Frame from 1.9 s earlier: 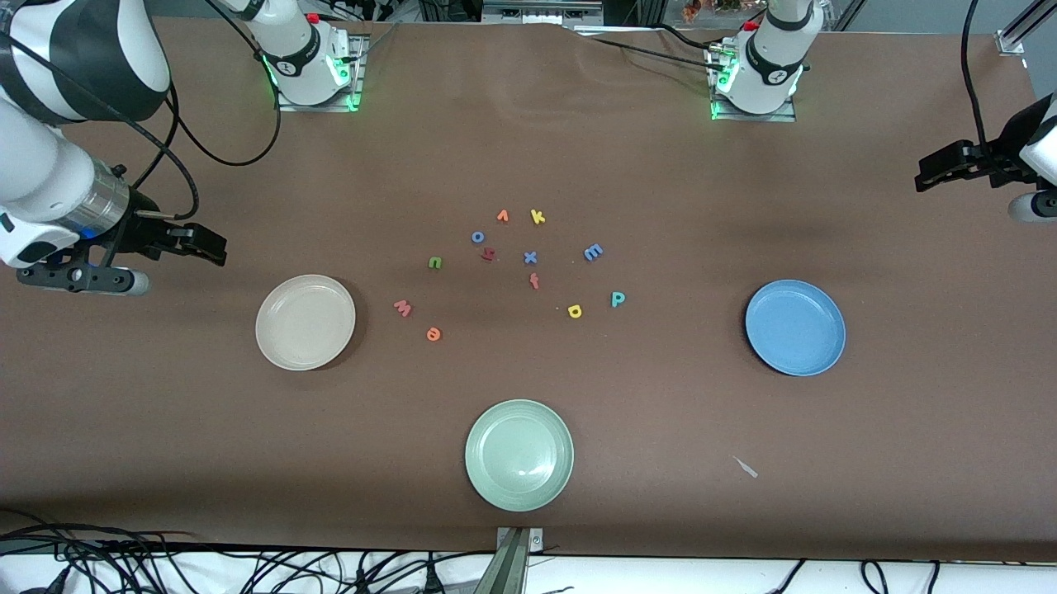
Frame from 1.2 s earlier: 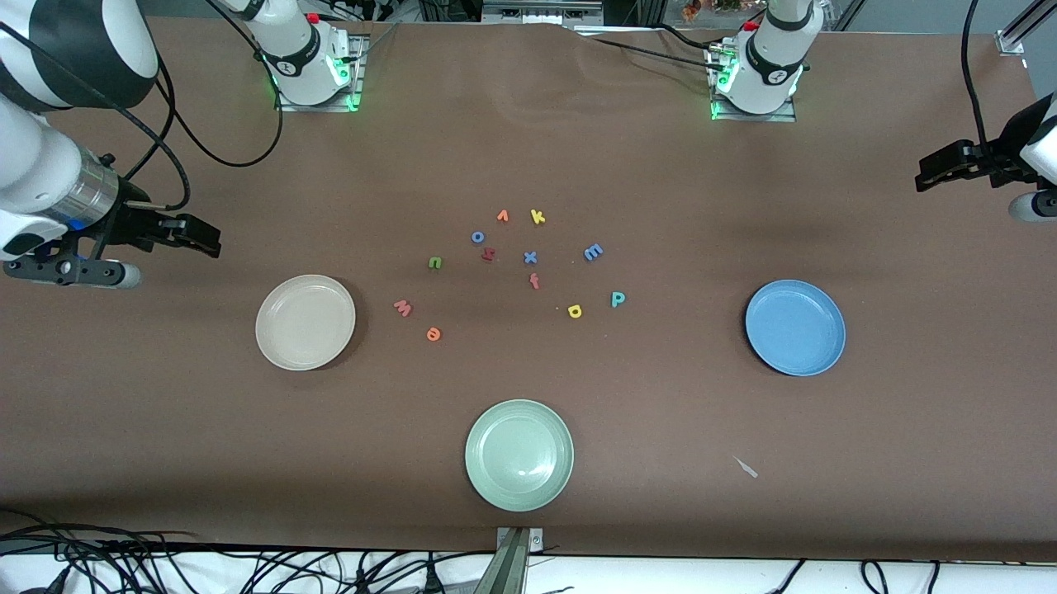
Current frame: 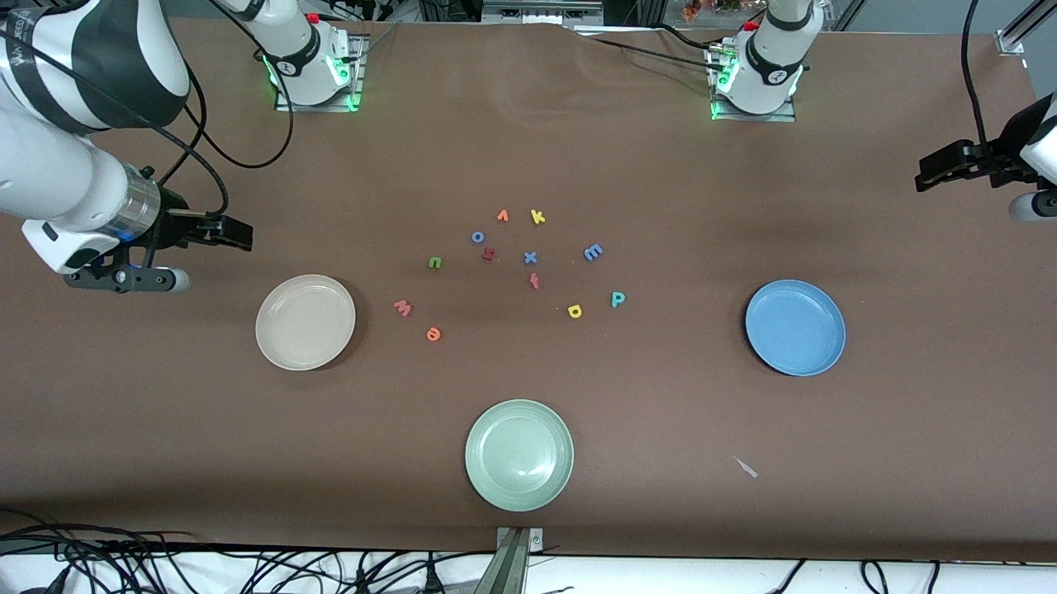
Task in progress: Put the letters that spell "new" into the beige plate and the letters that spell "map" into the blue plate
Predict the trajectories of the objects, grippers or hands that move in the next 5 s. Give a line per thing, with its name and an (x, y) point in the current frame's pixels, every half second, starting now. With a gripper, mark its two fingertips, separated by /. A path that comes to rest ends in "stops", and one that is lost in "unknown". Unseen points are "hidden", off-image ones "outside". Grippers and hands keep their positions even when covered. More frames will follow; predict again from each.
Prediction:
robot's right gripper: (189, 242)/(247, 245) (184, 252)/(242, 255) (185, 257)/(243, 259) (185, 257)/(243, 259) (186, 257)/(244, 259) (188, 257)/(246, 260) (180, 263)/(239, 266) (177, 265)/(236, 268) (163, 259)/(225, 262) (163, 260)/(225, 263) (192, 269)/(251, 270)

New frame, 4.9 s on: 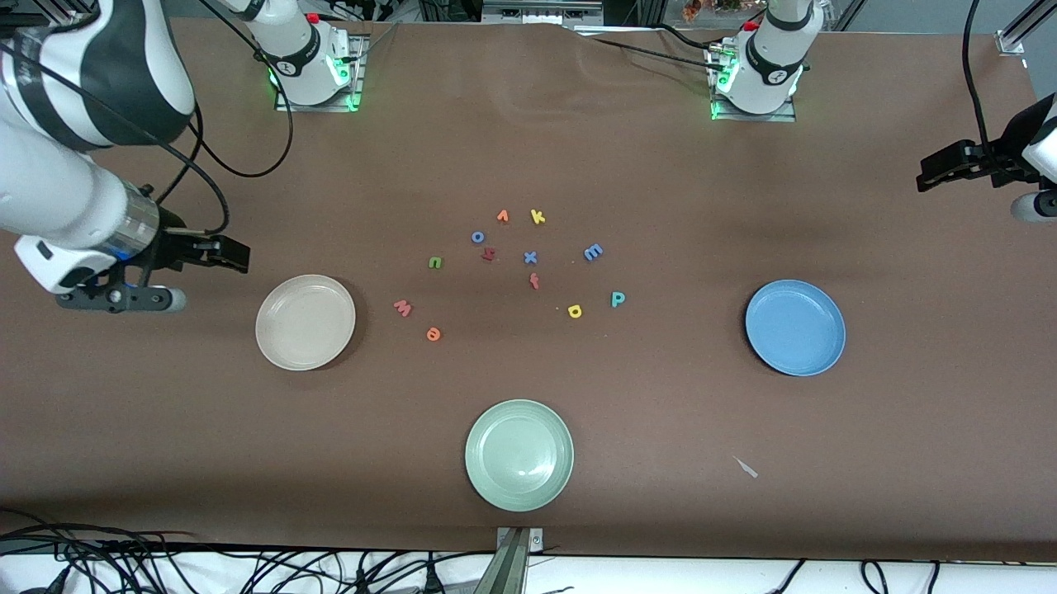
red letter w: (403, 307) (403, 307) hidden hidden (403, 307) (403, 307) (403, 307) (397, 309) (367, 314) (320, 317) hidden
robot's left gripper: (919, 185)/(989, 180) (919, 185)/(990, 180) (919, 185)/(990, 180) (919, 185)/(990, 180) (919, 185)/(990, 180) (919, 185)/(990, 180) (908, 188)/(978, 184) (825, 227)/(889, 227) (708, 265)/(762, 264) (625, 280)/(672, 275) (609, 296)/(652, 292)
robot's right gripper: (183, 265)/(243, 267) (277, 285)/(332, 288) (361, 311)/(406, 316) (370, 315)/(412, 320) (373, 306)/(413, 310) (380, 308)/(416, 312) (386, 309)/(415, 312) (397, 310)/(415, 312) (351, 317)/(371, 316) (303, 320)/(326, 317) (338, 315)/(368, 315)

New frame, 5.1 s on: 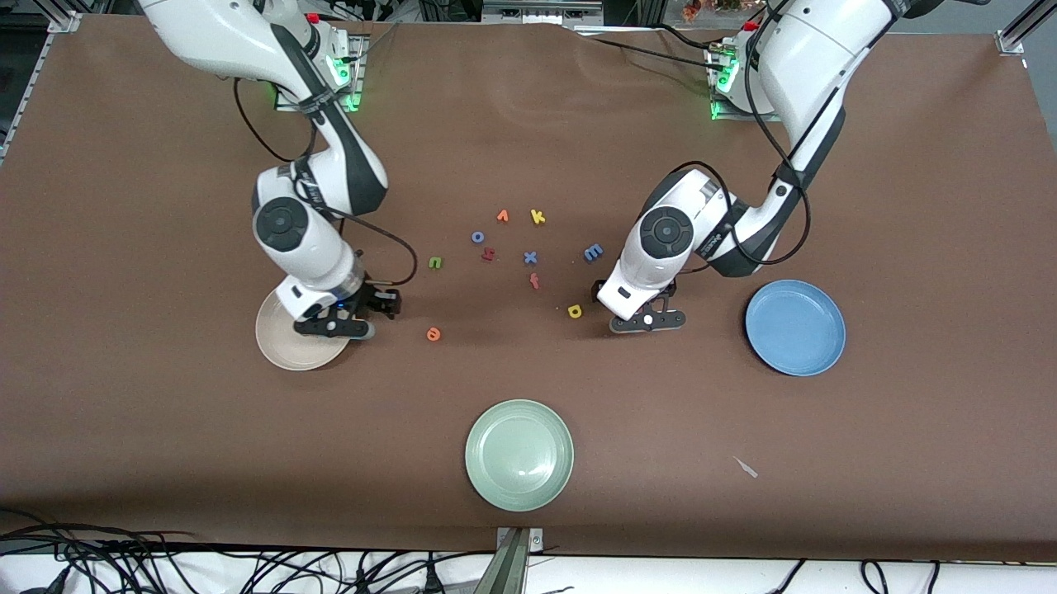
orange letter e: (433, 333) (433, 333) (433, 333) (436, 335) (416, 333) (373, 318) (329, 301) stops
robot's left gripper: (609, 298)/(651, 294) (605, 297)/(639, 295) (608, 295)/(630, 294) (617, 297)/(630, 297) (716, 308)/(731, 309) (785, 310)/(799, 314) (747, 304)/(785, 312) (632, 275)/(676, 274) (593, 252)/(634, 244) (584, 257)/(620, 242) (576, 252)/(606, 235)
robot's right gripper: (361, 314)/(391, 315) (414, 323)/(442, 328) (423, 331)/(450, 336) (426, 332)/(447, 335) (408, 331)/(422, 332) (315, 300)/(330, 299) (304, 292)/(332, 289) (363, 275)/(391, 277) (409, 259)/(437, 263) (422, 260)/(449, 263) (426, 262)/(445, 264)

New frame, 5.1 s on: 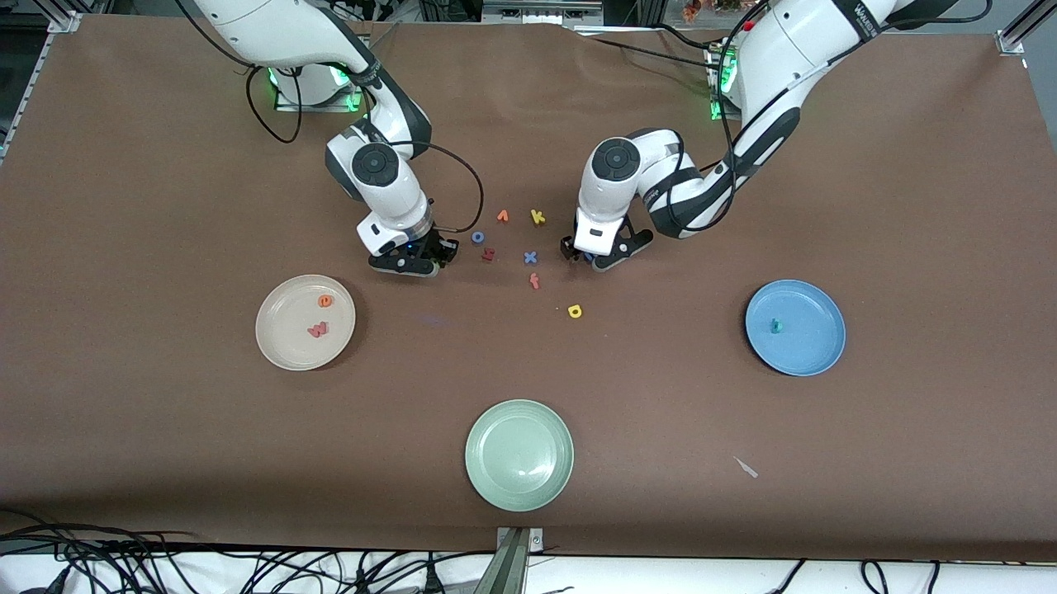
green letter n: (434, 262) hidden hidden hidden (289, 304) stops
blue letter m: (593, 252) hidden hidden hidden hidden hidden hidden hidden (771, 305) stops
robot's left gripper: (577, 252)/(606, 236) (583, 258)/(604, 244) (586, 257)/(600, 247) (606, 268)/(620, 257) (674, 294)/(693, 288) (757, 306)/(778, 306) (767, 303)/(805, 309) (694, 310)/(740, 310) (608, 313)/(650, 302) (573, 308)/(611, 292) (563, 316)/(596, 301)
robot's right gripper: (427, 262)/(443, 264) (385, 274)/(397, 275) (279, 295)/(294, 294) (261, 298)/(299, 293) (220, 294)/(274, 288) (144, 245)/(206, 242) (128, 212)/(190, 208) (128, 213)/(190, 210) (106, 216)/(171, 214) stops

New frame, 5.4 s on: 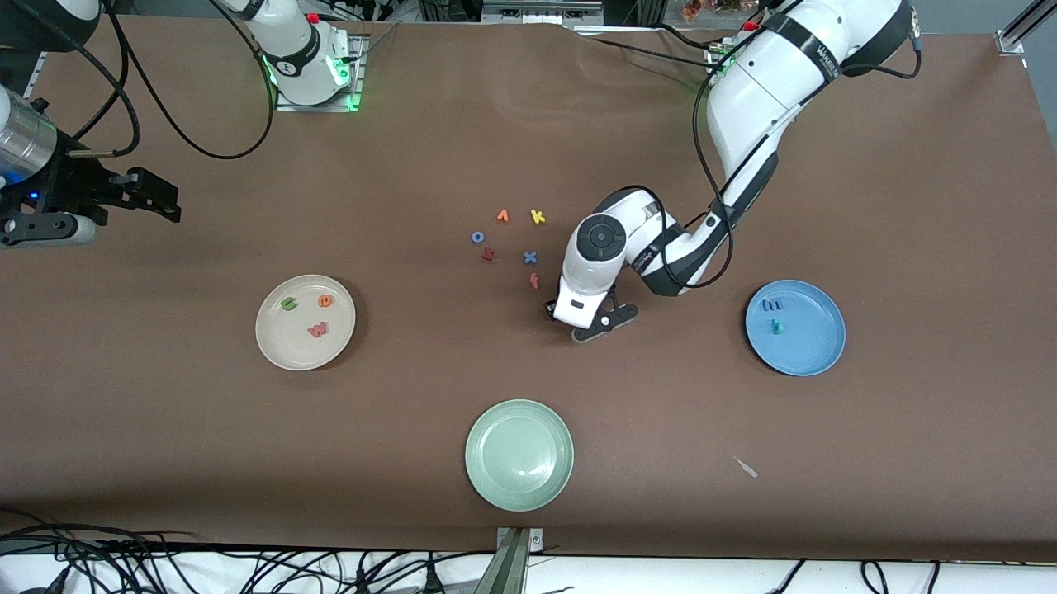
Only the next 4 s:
robot's left gripper: (565, 313)/(590, 301) (574, 311)/(585, 306) (626, 314)/(637, 309) (740, 322)/(754, 319) (795, 311)/(816, 311) (797, 315)/(847, 315) (849, 302)/(904, 301) (915, 269)/(975, 266) (948, 218)/(1019, 216)

